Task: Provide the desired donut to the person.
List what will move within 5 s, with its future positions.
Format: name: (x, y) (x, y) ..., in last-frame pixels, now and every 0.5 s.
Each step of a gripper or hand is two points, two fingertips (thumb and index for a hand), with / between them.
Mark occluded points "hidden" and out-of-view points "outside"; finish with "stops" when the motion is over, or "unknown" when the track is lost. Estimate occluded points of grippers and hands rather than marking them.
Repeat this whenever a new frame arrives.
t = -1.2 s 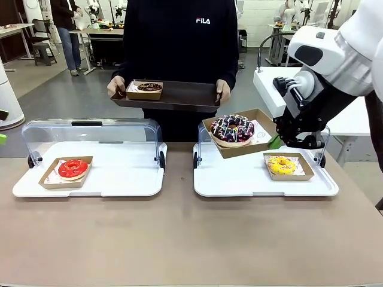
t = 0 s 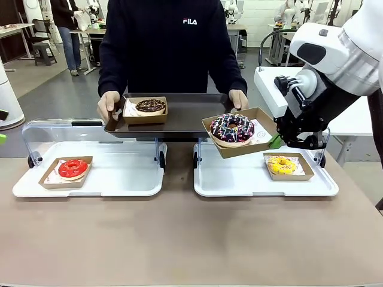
boxed donut with colorful sprinkles: (240, 132) (240, 132) (240, 132) (224, 105) (208, 93) (199, 102) (199, 108) (199, 110) (198, 107) (196, 101) (212, 90)
boxed brown chocolate donut: (145, 110) (145, 110) (145, 110) (145, 110) (145, 110) (145, 110) (145, 110) (145, 110) (145, 107) (145, 102) (169, 93)
dark brown serving tray: (174, 115) (174, 115) (174, 115) (174, 115) (174, 115) (174, 115) (174, 115) (174, 115) (173, 112) (172, 106) (196, 95)
hand on the left: (111, 109)/(109, 121) (109, 108)/(109, 120) (108, 108)/(109, 120) (108, 108)/(109, 120) (108, 108)/(109, 120) (108, 108)/(109, 120) (108, 108)/(109, 120) (109, 108)/(109, 120) (109, 106)/(109, 118) (111, 100)/(111, 112) (140, 92)/(141, 104)
hand on the right: (238, 108)/(241, 115) (238, 108)/(241, 115) (239, 106)/(241, 115) (239, 106)/(242, 115) (240, 106)/(242, 115) (241, 106)/(241, 115) (241, 106)/(241, 115) (241, 106)/(241, 115) (237, 103)/(238, 113) (232, 98)/(233, 109) (243, 91)/(246, 97)
robot's right gripper: (273, 146)/(273, 147) (273, 146)/(273, 147) (273, 146)/(273, 147) (255, 117)/(255, 118) (225, 105)/(225, 105) (214, 113)/(214, 114) (215, 107)/(216, 114) (214, 99)/(216, 118) stops

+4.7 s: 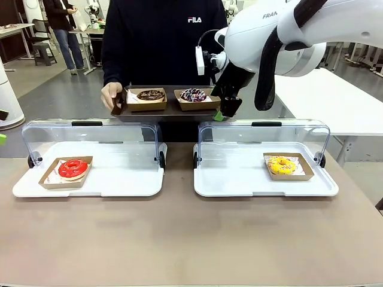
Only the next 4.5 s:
boxed donut with colorful sprinkles: (196, 99) (218, 87) hidden (296, 78) hidden hidden (315, 100) stops
boxed brown chocolate donut: (147, 99) (176, 91) hidden (319, 96) (333, 109) (330, 113) stops
dark brown serving tray: (172, 103) (216, 91) (281, 85) (312, 93) (326, 104) (325, 108) stops
hand on the left: (114, 97)/(113, 109) (169, 90)/(170, 103) (271, 88)/(266, 103) (335, 103)/(330, 111) (347, 112)/(342, 119) (348, 115)/(344, 123) (342, 113)/(337, 122) (286, 122)/(282, 132) (246, 130)/(242, 140) outside
hand on the right: (229, 95)/(231, 106) (247, 89)/(251, 94) outside (290, 70)/(291, 74) outside outside (292, 79)/(290, 83) outside outside outside
robot's right gripper: (214, 97)/(217, 119) (213, 97)/(217, 119) (253, 89)/(256, 113) (318, 98)/(323, 123) (329, 105)/(331, 129) (333, 106)/(334, 130) (337, 106)/(337, 130) stops

